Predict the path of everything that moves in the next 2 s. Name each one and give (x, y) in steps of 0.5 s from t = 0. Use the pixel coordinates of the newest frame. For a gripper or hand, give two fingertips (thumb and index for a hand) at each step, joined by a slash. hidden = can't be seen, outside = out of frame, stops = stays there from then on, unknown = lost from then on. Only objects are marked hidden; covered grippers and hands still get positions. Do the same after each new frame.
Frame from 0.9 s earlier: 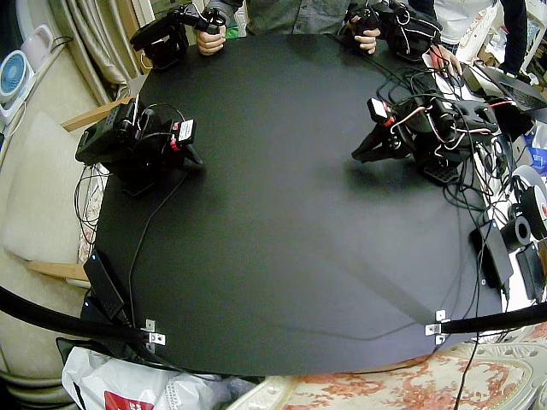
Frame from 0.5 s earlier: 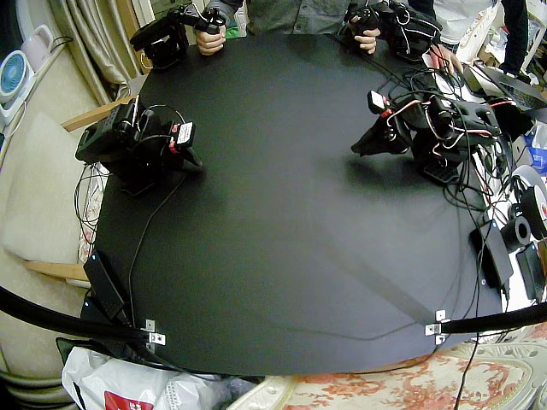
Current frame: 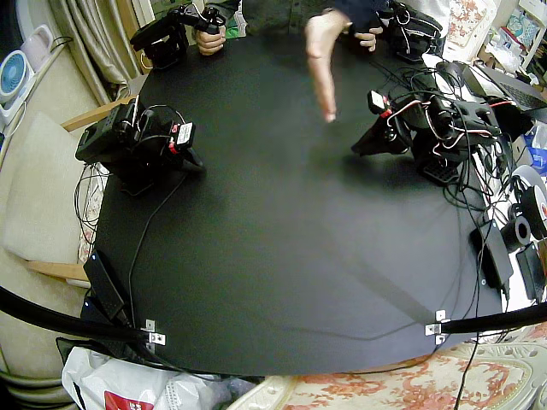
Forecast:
left gripper: (205, 169)/(203, 171) (207, 149)/(204, 150) (222, 54)/(221, 57) (257, 46)/(257, 50) (231, 50)/(230, 53)
operator hand on the left: (223, 28)/(220, 36) (224, 26)/(221, 32) outside (238, 3)/(235, 7) (220, 2)/(217, 6)
hand with navy sleeve: (313, 53)/(330, 120) (268, 38)/(287, 102) (248, 27)/(268, 93) (241, 29)/(260, 95) outside

